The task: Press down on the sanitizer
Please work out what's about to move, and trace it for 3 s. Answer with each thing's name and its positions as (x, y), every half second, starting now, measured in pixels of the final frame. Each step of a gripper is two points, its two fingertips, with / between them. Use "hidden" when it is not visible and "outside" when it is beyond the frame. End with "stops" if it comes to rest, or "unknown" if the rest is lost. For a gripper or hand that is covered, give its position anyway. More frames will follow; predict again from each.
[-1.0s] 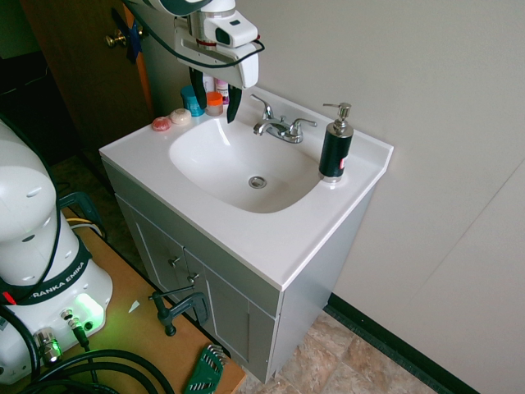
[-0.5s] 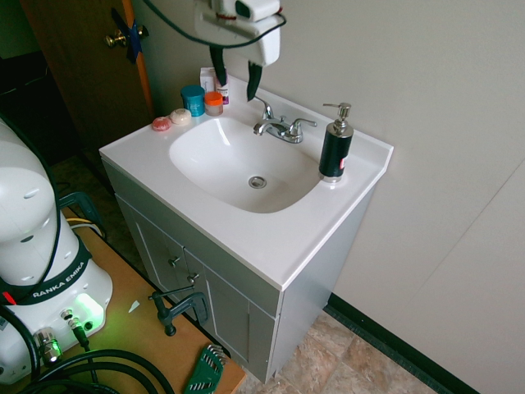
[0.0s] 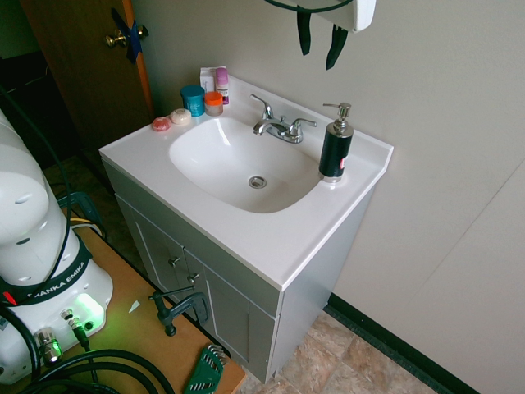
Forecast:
gripper: (329, 68)/(304, 52) (345, 76)/(329, 65) (345, 92)/(340, 88) (346, 103)/(346, 103) (344, 109)/(344, 109) (345, 105)/(345, 105) (308, 55)/(308, 55)

